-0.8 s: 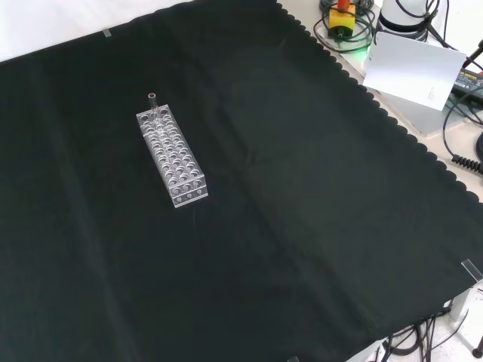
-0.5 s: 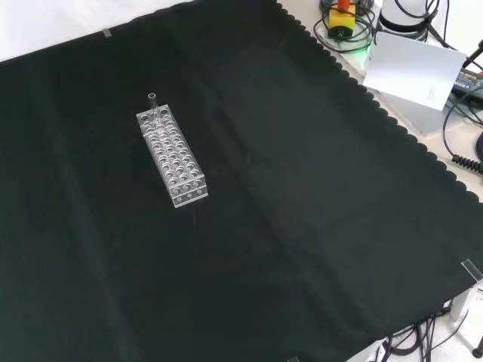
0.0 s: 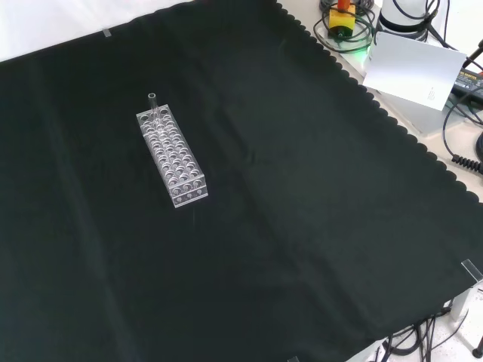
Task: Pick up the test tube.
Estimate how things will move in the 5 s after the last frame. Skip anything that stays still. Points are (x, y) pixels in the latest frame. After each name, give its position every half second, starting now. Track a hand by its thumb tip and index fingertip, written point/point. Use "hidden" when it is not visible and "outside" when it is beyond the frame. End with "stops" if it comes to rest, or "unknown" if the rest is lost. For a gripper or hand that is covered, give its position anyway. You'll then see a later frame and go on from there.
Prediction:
white robot hand: outside outside outside (178, 26)/(121, 20) (172, 39)/(117, 35) (167, 60)/(117, 60) (169, 79)/(124, 83) (169, 95)/(126, 100) (169, 101)/(131, 107) (168, 102)/(135, 109) (165, 103)/(136, 109)

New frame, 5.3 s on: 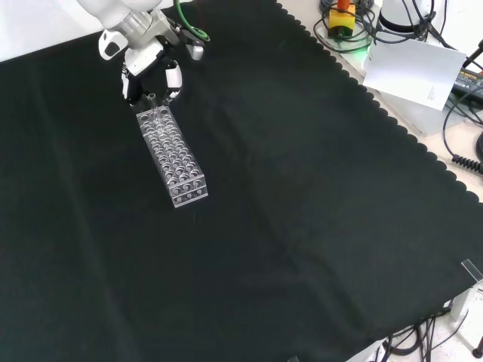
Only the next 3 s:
clear glass test tube: (156, 118) (156, 118) (156, 118) (154, 117) (152, 113) (148, 103) (143, 88)
white robot hand: (164, 104)/(137, 109) (161, 105)/(139, 110) (161, 107)/(141, 110) (158, 106)/(140, 108) (155, 100)/(137, 102) (152, 91)/(133, 91) (148, 76)/(127, 75)

